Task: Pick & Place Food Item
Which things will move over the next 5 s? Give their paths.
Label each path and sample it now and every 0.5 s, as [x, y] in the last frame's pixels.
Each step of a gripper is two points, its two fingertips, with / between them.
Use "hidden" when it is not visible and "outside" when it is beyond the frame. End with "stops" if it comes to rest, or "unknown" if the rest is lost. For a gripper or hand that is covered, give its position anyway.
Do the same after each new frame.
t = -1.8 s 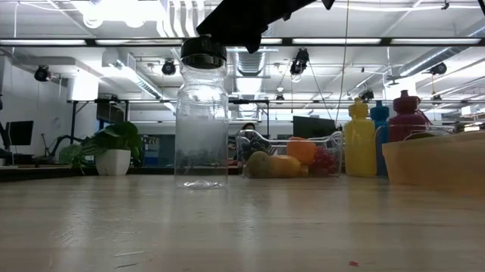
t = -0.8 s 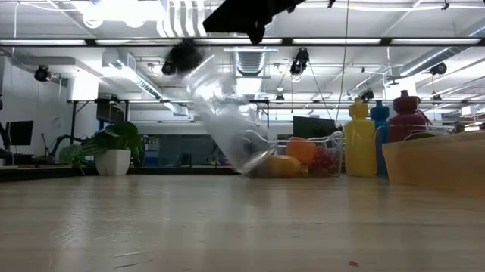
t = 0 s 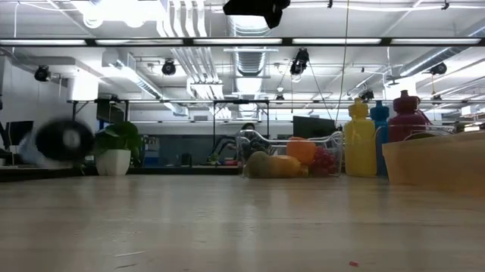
clear bottle with black cap: [53, 144] [105, 159] [152, 161] [208, 161] [222, 160] [225, 159] [251, 158] [293, 158] [322, 160] stops
robot's left gripper: outside [151, 2]/outside [144, 79]/[144, 77] [159, 122]/[160, 120] [170, 127]/[172, 124] [174, 122]/[175, 119] stops
robot's right gripper: [225, 10]/[225, 11] [235, 7]/[235, 8] [245, 14]/[245, 15] [256, 72]/[256, 73] [269, 105]/[269, 105] [278, 126]/[278, 126] [277, 124]/[276, 124] [275, 124]/[275, 123] [272, 120]/[279, 124] [277, 129]/[287, 129] [282, 129]/[276, 126]

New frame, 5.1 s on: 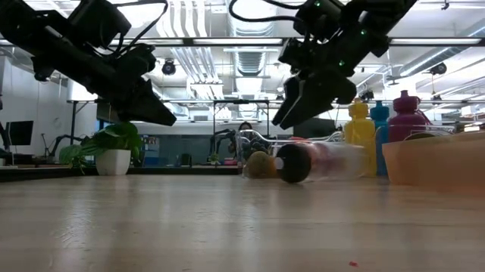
clear bottle with black cap: [322, 162] [338, 162] [335, 162] [332, 162] [330, 162] [334, 162] [337, 162] [338, 162] [337, 162] stops
robot's right gripper: [282, 128]/[274, 125] [314, 181]/[292, 172] [301, 158]/[281, 150] [296, 135]/[279, 129] [301, 136]/[284, 130] [275, 133]/[264, 128] [279, 149]/[269, 145] [281, 156]/[272, 150] [281, 157]/[273, 151] [283, 160]/[274, 153] [293, 146]/[279, 141]

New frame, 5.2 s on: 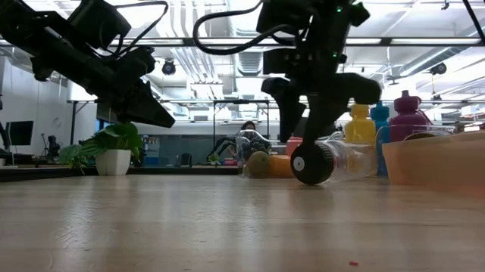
clear bottle with black cap: [333, 162] [333, 162] [333, 162] [331, 161] [334, 161] [336, 161] [334, 161] [328, 158] [319, 136] [316, 108] [324, 73]
robot's right gripper: [304, 148]/[284, 142] [308, 167]/[286, 159] [306, 172]/[286, 163] [306, 176]/[286, 166] [306, 177]/[290, 168] [303, 175]/[293, 169] [300, 174]/[294, 170] [293, 169]/[288, 165] [275, 138]/[271, 135] [274, 68]/[272, 68] [298, 11]/[298, 13]

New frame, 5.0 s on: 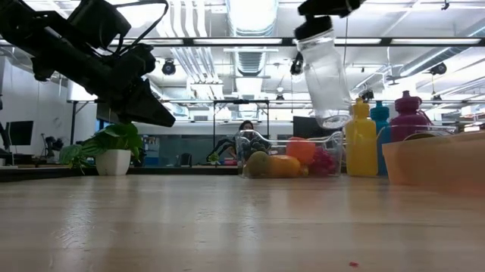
clear bottle with black cap: [324, 73] [351, 62] [368, 70] [381, 90] [381, 101] [392, 114] [412, 127] [419, 133] stops
robot's left gripper: [173, 123]/[174, 120] [173, 123]/[174, 120] [174, 123]/[174, 120] [174, 123]/[174, 120] [174, 123]/[174, 120] [174, 123]/[174, 120] [174, 123]/[174, 120] [173, 123]/[174, 120] [173, 123]/[174, 120] [167, 84]/[161, 77] [66, 74]/[49, 58]
robot's right gripper: [298, 11]/[298, 13] [328, 6]/[331, 8] [352, 14]/[355, 16] [365, 34]/[370, 36] [365, 52]/[370, 53] [364, 56]/[371, 58] [362, 52]/[372, 56] [362, 51]/[373, 55] [363, 35]/[372, 39] [340, 33]/[340, 33] [336, 38]/[336, 38]

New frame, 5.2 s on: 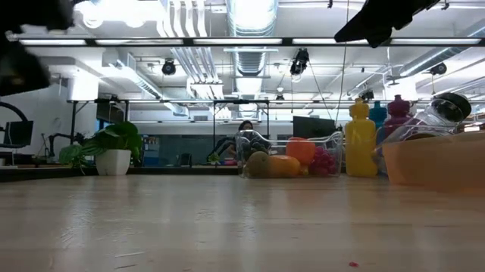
blue tuna can: hidden hidden hidden hidden hidden [102, 181] [129, 180] [196, 181] [258, 181] [267, 181] [264, 181]
robot's left gripper: outside outside outside outside outside [92, 166]/[79, 163] [136, 164]/[128, 164] [211, 171]/[205, 176] [283, 169]/[280, 175] [294, 143]/[291, 147] [240, 62]/[237, 61]
robot's right gripper: [336, 39]/[336, 39] [324, 46]/[324, 46] [323, 45]/[323, 45] [323, 45]/[323, 45] [321, 42]/[321, 42] [321, 42]/[321, 42] [321, 42]/[321, 42] [319, 38]/[319, 39] [320, 39]/[320, 39] [322, 35]/[322, 35] [320, 41]/[319, 42]

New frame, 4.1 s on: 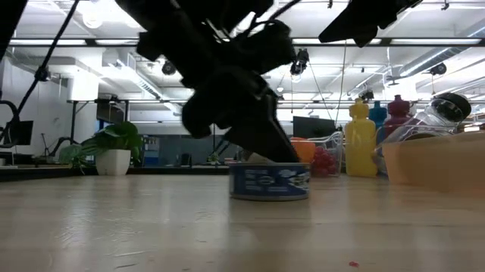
blue tuna can: [270, 181] [266, 181] [263, 181] [261, 181] [261, 181] [265, 181] [273, 180] [279, 178] [278, 173] [277, 169] [278, 165]
robot's left gripper: [292, 167]/[290, 172] [287, 118]/[285, 120] [226, 57]/[224, 56] [197, 42]/[194, 39] [196, 44]/[193, 42] stops
robot's right gripper: [321, 40]/[320, 40] [323, 33]/[323, 33] [318, 48]/[317, 51] [298, 103]/[300, 112] [277, 147]/[280, 151] [278, 164]/[281, 166] [284, 168]/[284, 168] [288, 170]/[288, 170] [288, 171]/[288, 171] [288, 171]/[288, 171] [300, 181]/[300, 181]

